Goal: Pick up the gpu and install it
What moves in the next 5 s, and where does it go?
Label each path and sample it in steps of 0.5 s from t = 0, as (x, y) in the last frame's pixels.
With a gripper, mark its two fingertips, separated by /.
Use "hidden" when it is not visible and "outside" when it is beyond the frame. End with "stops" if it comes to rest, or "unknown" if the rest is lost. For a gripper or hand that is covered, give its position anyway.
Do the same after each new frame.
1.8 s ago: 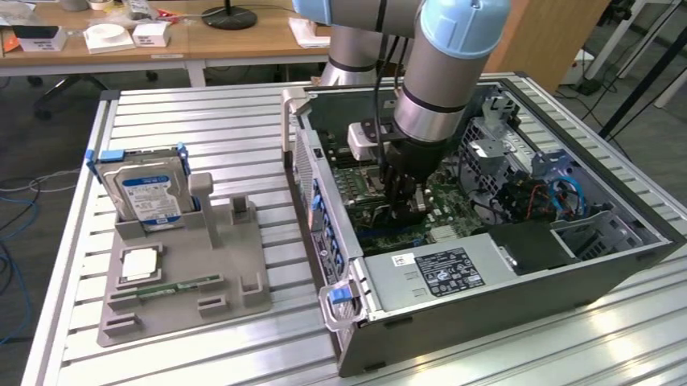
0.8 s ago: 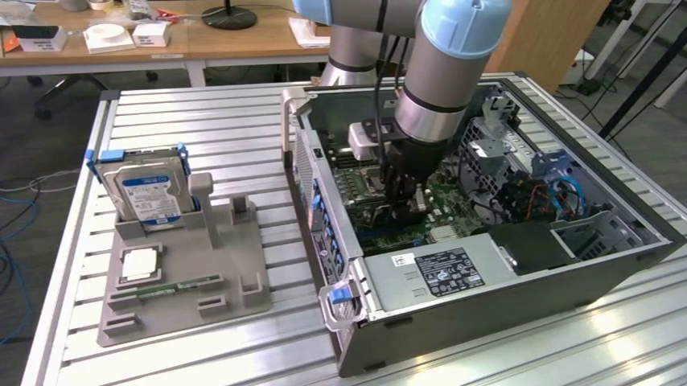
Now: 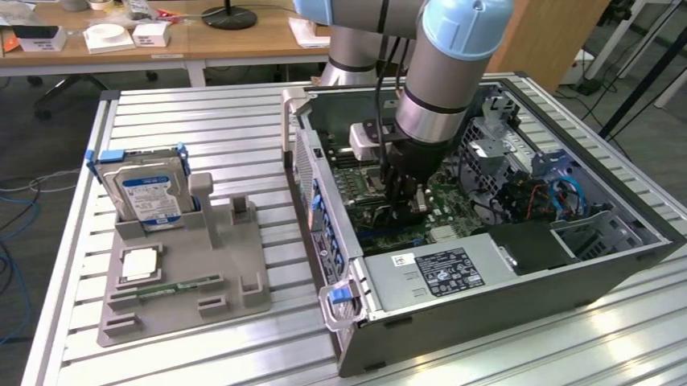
gripper: (388, 214)/(391, 223) (387, 217)/(391, 225) (387, 217)/(390, 225) (386, 215)/(391, 227) (386, 210)/(393, 228) (389, 200)/(396, 219) (391, 194)/(398, 212) (392, 197)/(397, 209) (394, 202)/(395, 204) stops

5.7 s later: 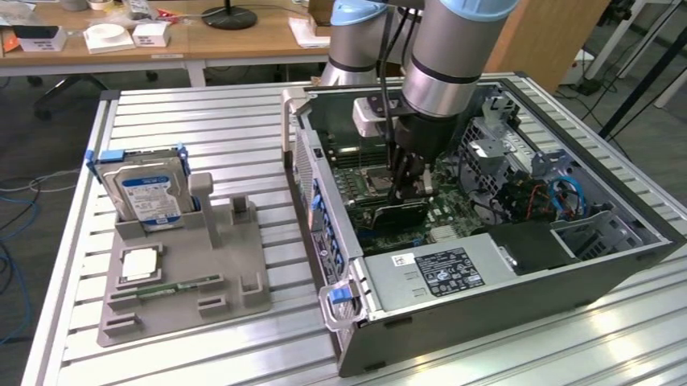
gripper: (394, 203)/(394, 203) (393, 207)/(393, 207) (393, 209)/(393, 209) (393, 209)/(393, 210) (395, 202)/(395, 203) (395, 199)/(395, 199) (392, 197)/(392, 198) (389, 196)/(389, 197) (386, 195)/(386, 195) (378, 195)/(378, 196) (371, 197)/(371, 197)

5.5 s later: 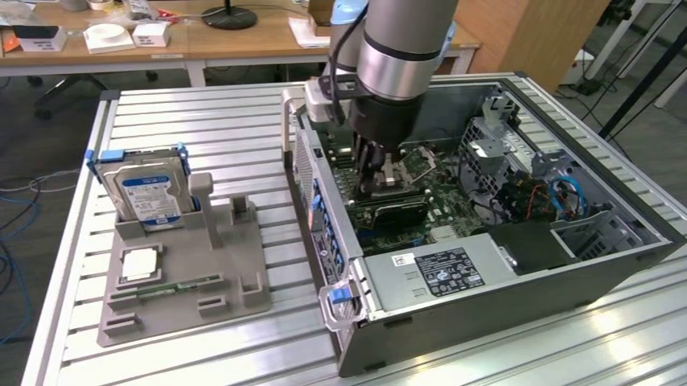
gripper: (361, 198)/(361, 198) (353, 199)/(353, 199) (347, 198)/(347, 199) (345, 199)/(345, 199) (344, 199)/(344, 199) (343, 199)/(343, 200) (341, 200)/(341, 200) (339, 200)/(339, 200) (339, 200)/(339, 200) (340, 202)/(340, 202) (347, 200)/(347, 201)

